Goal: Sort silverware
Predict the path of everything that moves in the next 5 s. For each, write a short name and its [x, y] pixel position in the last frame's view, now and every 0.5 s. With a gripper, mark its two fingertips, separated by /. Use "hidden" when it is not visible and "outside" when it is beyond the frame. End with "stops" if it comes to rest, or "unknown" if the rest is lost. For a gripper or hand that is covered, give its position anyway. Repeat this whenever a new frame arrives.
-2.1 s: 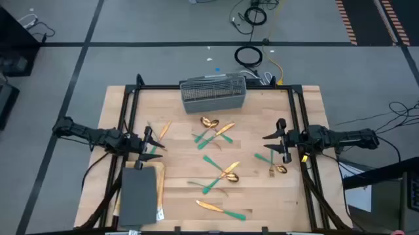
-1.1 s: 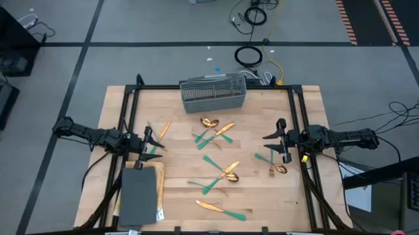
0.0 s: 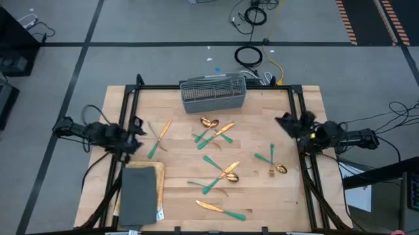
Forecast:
gold fork with green handle: [156, 137] [156, 137] [156, 137] [156, 137] [156, 137] hidden hidden hidden hidden [161, 136] [175, 132]
robot's left gripper: [146, 134]/[143, 144] [118, 117]/[112, 126] [138, 103]/[136, 109] [158, 122]/[159, 131] [147, 129]/[155, 130] [151, 139]/[159, 139] [154, 144]/[162, 143] [156, 144]/[164, 142] [157, 145]/[164, 143] [163, 148]/[167, 147] [170, 147]/[170, 147]
robot's right gripper: [280, 120]/[277, 117] [279, 113]/[277, 110] [290, 108]/[288, 104] [290, 106]/[292, 100] [281, 113]/[282, 108] stops

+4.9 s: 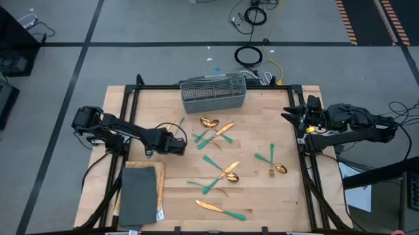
gold fork with green handle: [174, 134] [180, 118] [186, 91] [186, 84] [182, 90] [178, 96] [176, 90] [176, 81] [181, 87] [185, 92] [185, 93]
robot's left gripper: [169, 148]/[169, 148] [176, 139]/[176, 139] [189, 115]/[189, 115] [187, 79]/[187, 79] [200, 90]/[200, 90] [193, 114]/[193, 114] [159, 72]/[159, 72] [160, 70]/[160, 70] [170, 76]/[170, 76] stops
robot's right gripper: [280, 114]/[282, 109] [280, 114]/[282, 109] [280, 114]/[282, 109] [280, 114]/[282, 109] [277, 114]/[279, 110] [269, 117]/[272, 113] [264, 118]/[267, 113] stops

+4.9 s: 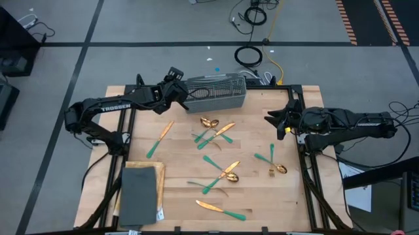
robot's left gripper: [172, 75]/[171, 76] [171, 71]/[170, 73] [163, 86]/[165, 88] [152, 133]/[154, 135] [155, 147]/[157, 148] [166, 149]/[168, 151] [158, 148]/[162, 150] [151, 149]/[156, 152] [150, 151]/[154, 154] [151, 153]/[153, 155] [154, 153]/[155, 154]
robot's right gripper: [264, 118]/[267, 113] [264, 118]/[266, 113] [264, 118]/[266, 113] [264, 118]/[266, 113] [252, 129]/[255, 124] [248, 132]/[250, 127] stops

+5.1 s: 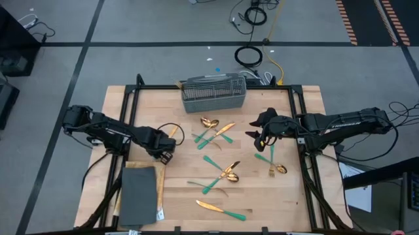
gold knife with green handle: [166, 141] [169, 142] [179, 140] [181, 141] [180, 140] [181, 139] [181, 139] [182, 140] [183, 142] stops
robot's left gripper: [158, 154]/[158, 154] [163, 154]/[163, 154] [169, 153]/[169, 153] [169, 152]/[169, 152] [170, 148]/[170, 148] [170, 151]/[170, 151] [170, 151]/[170, 151] [168, 157]/[168, 157] [163, 160]/[163, 160] [164, 160]/[164, 160] [162, 156]/[162, 156]
robot's right gripper: [245, 132]/[248, 125] [241, 133]/[245, 125] [222, 125]/[227, 118] [201, 131]/[203, 123] [198, 133]/[199, 125] [198, 130]/[200, 122] [199, 130]/[200, 122] [202, 132]/[203, 124] [202, 138]/[200, 129] [190, 141]/[188, 133] [192, 143]/[190, 134]

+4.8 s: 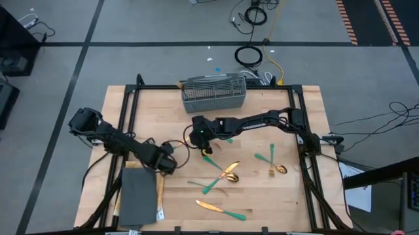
robot's right gripper: [192, 143]/[190, 134] [192, 143]/[190, 135] [192, 144]/[190, 135] [192, 144]/[190, 136] [192, 144]/[190, 136] [192, 144]/[190, 136] [183, 150]/[181, 141] [186, 150]/[183, 142] [183, 147]/[181, 139] [185, 147]/[183, 139] [189, 148]/[189, 143]

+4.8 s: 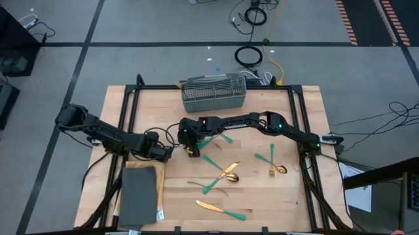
gold knife with green handle: [177, 146] [180, 146] [183, 146] [188, 146] [192, 147] [195, 145] [196, 146] [197, 145] [198, 142] [200, 140] [200, 140]
gold knife with green handle: [216, 136] [216, 136] [217, 136] [218, 136] [219, 136] [221, 137] [222, 138] [224, 139] stops
robot's left gripper: [158, 153]/[158, 153] [158, 153]/[158, 153] [160, 152]/[160, 152] [162, 150]/[162, 150] [166, 151]/[166, 151] [170, 152]/[170, 152] [171, 152]/[171, 152] [171, 151]/[172, 151] [163, 147]/[164, 147] [157, 145]/[157, 146] [157, 146]/[158, 146]
robot's right gripper: [187, 147]/[186, 141] [189, 146]/[189, 146] [190, 144]/[190, 144] [198, 142]/[198, 141] [195, 146]/[192, 137] [195, 149]/[192, 140] [198, 149]/[196, 145] [198, 148]/[198, 148] [197, 143]/[197, 143] [201, 140]/[201, 140] [195, 142]/[194, 136]

